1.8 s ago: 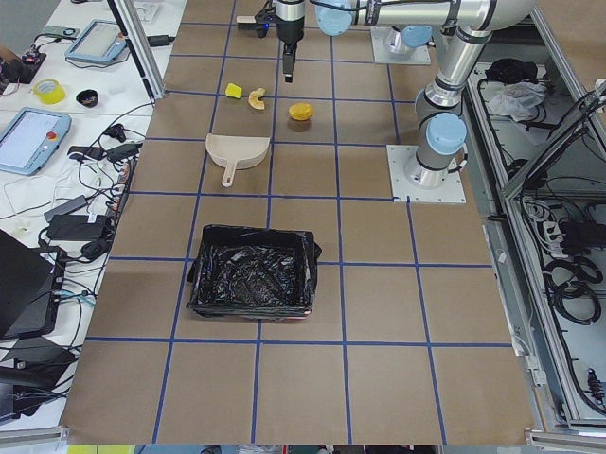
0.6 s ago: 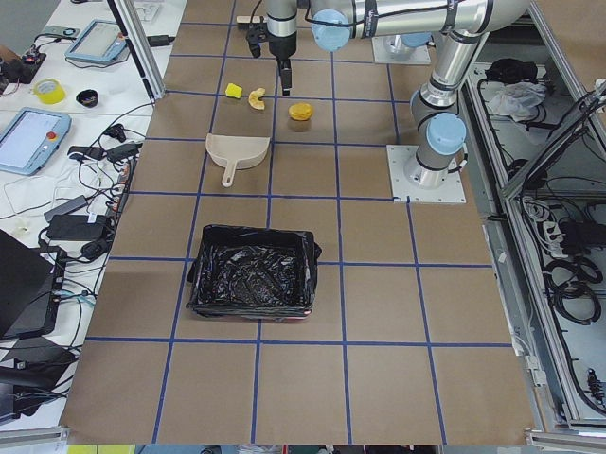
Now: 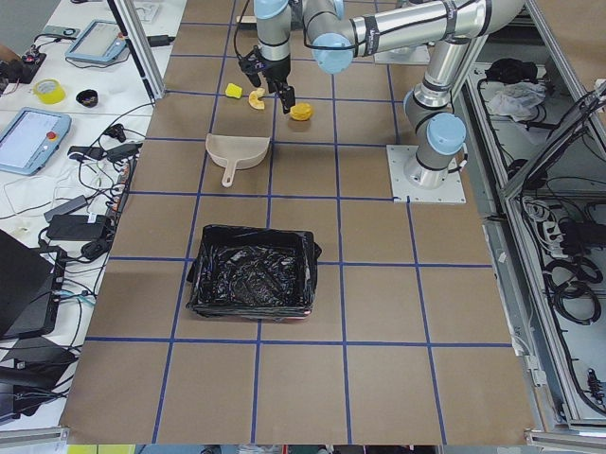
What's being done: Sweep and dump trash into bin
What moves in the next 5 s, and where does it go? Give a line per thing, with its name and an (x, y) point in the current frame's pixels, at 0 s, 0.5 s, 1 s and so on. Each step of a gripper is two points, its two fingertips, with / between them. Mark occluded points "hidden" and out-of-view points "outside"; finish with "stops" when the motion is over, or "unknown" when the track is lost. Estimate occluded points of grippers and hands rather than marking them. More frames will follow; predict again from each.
beige dustpan: (237, 155) (237, 155) (237, 155) (237, 155) (237, 155) (237, 155) (237, 155) (236, 154) (235, 153) (233, 148) (232, 137)
robot's left gripper: (286, 113)/(272, 94) (275, 126)/(258, 109) (266, 136)/(242, 126) (255, 147)/(228, 144) (247, 164)/(222, 163) (244, 175)/(220, 174) (240, 176)/(217, 174) (239, 179)/(221, 177) (234, 179)/(225, 178) (230, 173)/(221, 173) (228, 159)/(218, 160)
robot's right gripper: outside outside outside outside (285, 1)/outside (281, 7)/outside (282, 15)/(282, 5) (285, 20)/(285, 9) (289, 21)/(289, 11) (291, 23)/(291, 15) (289, 24)/(290, 17)

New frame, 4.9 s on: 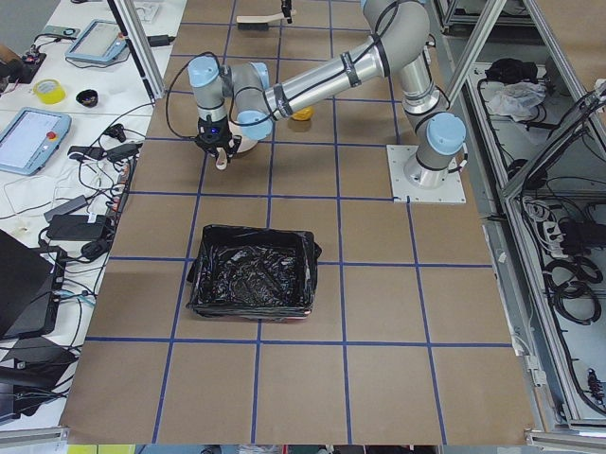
beige dustpan: (232, 138) (233, 133) (233, 128) (235, 124) (239, 123) (243, 122) (245, 120) (245, 118) (245, 115) (244, 113) (242, 110)
beige brush with black bristles: (262, 21) (262, 21) (262, 21) (262, 21) (259, 22) (256, 22) (252, 30) (248, 48) (248, 65) (251, 81) (257, 90)
robot's left gripper: (229, 162)/(219, 162) (228, 154)/(219, 154) (229, 149)/(219, 149) (232, 146)/(222, 146) (239, 148)/(230, 148) (242, 144)/(233, 144) (243, 143)/(234, 143) (244, 139)/(235, 139) (244, 139)/(235, 139) (243, 136)/(234, 135) (241, 133)/(232, 132)
robot's right gripper: (290, 24)/(290, 17) (287, 23)/(287, 16) (285, 23)/(286, 16) (284, 23)/(284, 18) (283, 23)/(284, 19) (282, 22)/(282, 19) (273, 33)/(273, 30) (267, 53)/(267, 49) (270, 78)/(270, 74) (278, 93)/(279, 89) (285, 103)/(287, 99)

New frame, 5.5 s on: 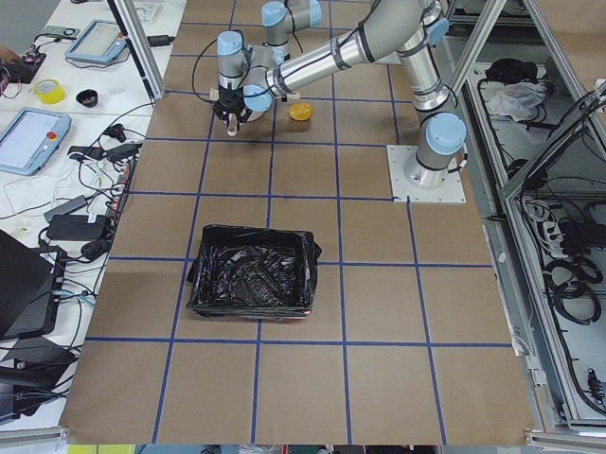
beige dustpan: (240, 106) (240, 103) (241, 100) (247, 100) (260, 102) (277, 116) (289, 128) (290, 137) (291, 137) (291, 131) (289, 121)
beige brush with black bristles: (263, 96) (264, 75) (265, 60) (268, 58) hidden hidden hidden (305, 84) (308, 90) stops
pale yellow croissant: hidden hidden hidden hidden (272, 99) (290, 112) (301, 124) (303, 133) (304, 133) (304, 128) (300, 119)
robot's left gripper: (238, 130)/(229, 129) (238, 128)/(230, 127) (237, 124)/(229, 124) (244, 125)/(235, 125) (256, 126)/(246, 126) (272, 137)/(263, 137) (287, 157)/(278, 156) (290, 164)/(281, 163) (292, 161)/(283, 161) (293, 154)/(284, 154) (290, 146)/(282, 145)
robot's right gripper: (285, 103)/(286, 99) (282, 87)/(284, 83) (286, 63)/(288, 59) (291, 63)/(292, 58) (302, 65)/(304, 60) (315, 70)/(316, 65) (321, 77)/(322, 72) (328, 84)/(329, 80) (338, 97)/(339, 92) (338, 110)/(338, 106) (333, 111)/(334, 106)

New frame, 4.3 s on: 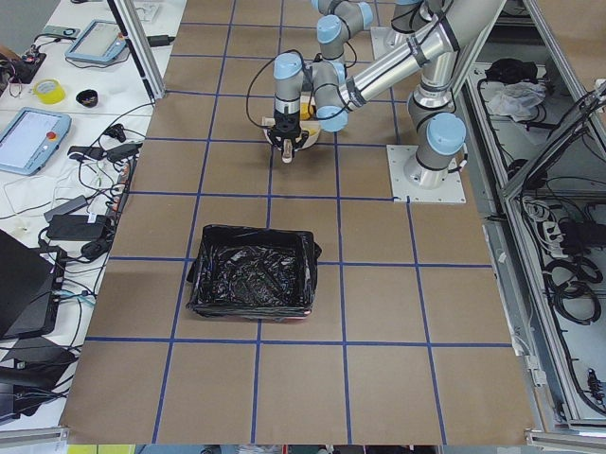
beige dustpan: (292, 134) (290, 125) (287, 115) (285, 109) (283, 105) (280, 105) (274, 117) (267, 133) (258, 153) (249, 178) (242, 214)
beige brush with black bristles: (312, 96) (309, 94) (306, 92) (300, 79) (294, 62) (285, 45) (270, 29) (257, 21) (247, 19) (247, 22) (255, 19)
pale yellow croissant: (305, 131) (301, 122) (298, 114) hidden hidden hidden (275, 126) (271, 137) (263, 157) (254, 178) (248, 215)
orange bread roll: (300, 112) (298, 108) (295, 105) (291, 102) (286, 99) (281, 100) (274, 113) (266, 130) (257, 151) (246, 176) (241, 210)
robot's left gripper: (292, 157)/(283, 156) (292, 149)/(283, 148) (285, 137)/(276, 135) (283, 129)/(275, 128) (279, 125)/(271, 124) (272, 127)/(263, 127) (262, 142)/(253, 141) (258, 165)/(248, 164) (251, 187)/(240, 186) (241, 215)/(229, 214) (234, 256)/(221, 255)
robot's right gripper: (341, 108)/(342, 103) (333, 111)/(335, 107) (332, 104)/(332, 99) (326, 83)/(326, 78) (319, 66)/(320, 62) (309, 50)/(310, 46) (293, 30)/(293, 26) (277, 20)/(278, 16) (268, 21)/(269, 17) (267, 22)/(268, 18) (276, 21)/(276, 17)

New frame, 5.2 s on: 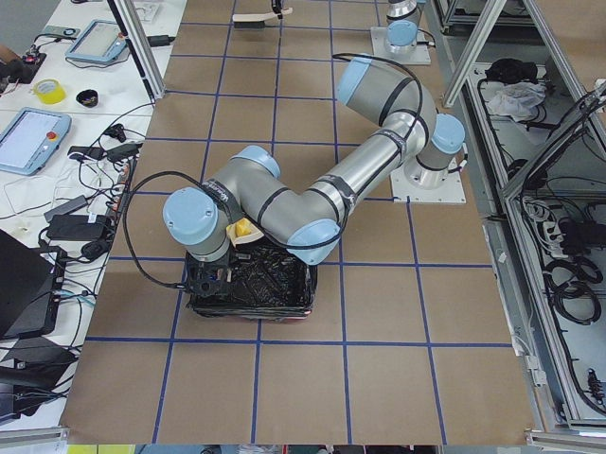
beige dustpan: (240, 226) (239, 254) (242, 271) (247, 280) (251, 288) (246, 284) (243, 281) (243, 278) (244, 272) (250, 251) (256, 230)
yellow sponge piece: hidden (233, 266) (235, 268) (239, 272) (242, 275) hidden hidden hidden (234, 298) stops
pale yellow croissant: (246, 228) (254, 255) (258, 267) (261, 269) (263, 271) (251, 264) (243, 260) stops
orange bread roll: (239, 222) (239, 243) (240, 251) (241, 251) (241, 252) (234, 250) (230, 250) stops
robot's left gripper: (234, 269)/(221, 269) (234, 302)/(220, 301) (237, 326)/(223, 326) (240, 327)/(225, 326) (233, 316)/(219, 315) (226, 300)/(212, 298) (215, 289)/(201, 285) (213, 281)/(198, 277) (222, 273)/(208, 269) (217, 261)/(202, 257) (225, 248)/(213, 243)
robot's right gripper: (280, 19)/(280, 16) (285, 20)/(286, 16) (287, 22)/(287, 18) (287, 21)/(287, 18) (284, 22)/(284, 17) (284, 23)/(285, 16) (279, 18)/(279, 7) outside outside outside outside

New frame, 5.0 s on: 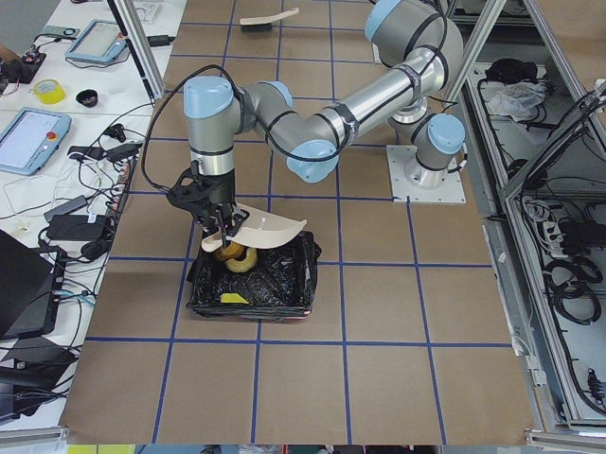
beige dustpan: (257, 228) (251, 210) (241, 189) (232, 167) (226, 152) (229, 150) (232, 151) (235, 152) stops
robot's left gripper: (226, 247)/(214, 243) (228, 236)/(216, 232) (220, 211)/(208, 211) (216, 192)/(205, 192) (216, 174)/(206, 174) (220, 174)/(211, 173) (226, 171)/(216, 170) (232, 171)/(223, 171) (235, 175)/(225, 174) (237, 174)/(223, 173) (237, 171)/(214, 170)

